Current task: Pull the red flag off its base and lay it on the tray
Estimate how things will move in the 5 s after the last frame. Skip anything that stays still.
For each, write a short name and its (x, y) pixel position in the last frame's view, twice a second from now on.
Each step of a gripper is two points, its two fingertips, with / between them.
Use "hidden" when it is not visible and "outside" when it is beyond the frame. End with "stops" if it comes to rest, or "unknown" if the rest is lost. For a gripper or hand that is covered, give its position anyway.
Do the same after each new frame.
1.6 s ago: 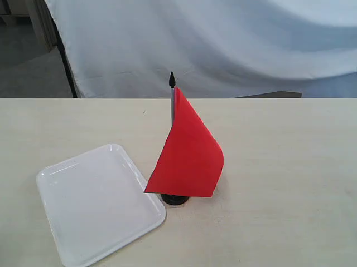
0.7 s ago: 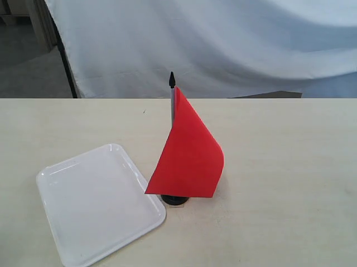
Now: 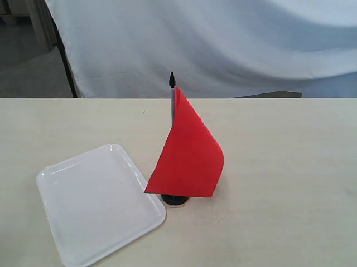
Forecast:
red flag on a pole: (185, 151) (185, 151) (183, 152) (174, 154) (171, 153) (170, 151) (167, 150) (170, 139) (158, 97) (85, 132) (76, 165)
robot's right gripper: outside outside (267, 114)/(267, 114) (199, 163)/(199, 163) (185, 174)/(187, 168) (171, 172)/(180, 153) (161, 173)/(172, 154) (165, 162)/(166, 161) (147, 134)/(149, 133) (117, 177)/(119, 175) (134, 161)/(135, 158)

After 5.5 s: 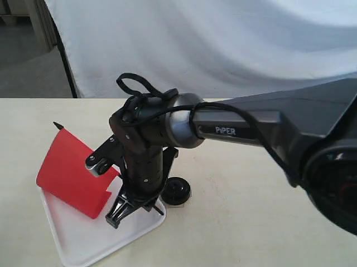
red flag on a pole: (81, 176) (80, 179) (75, 185) stops
robot's right gripper: (138, 193)/(140, 191) (126, 206)/(128, 204) (117, 214)/(139, 196) (113, 189)/(130, 175) (124, 160)/(124, 160) (241, 142)/(241, 142) outside outside outside outside outside

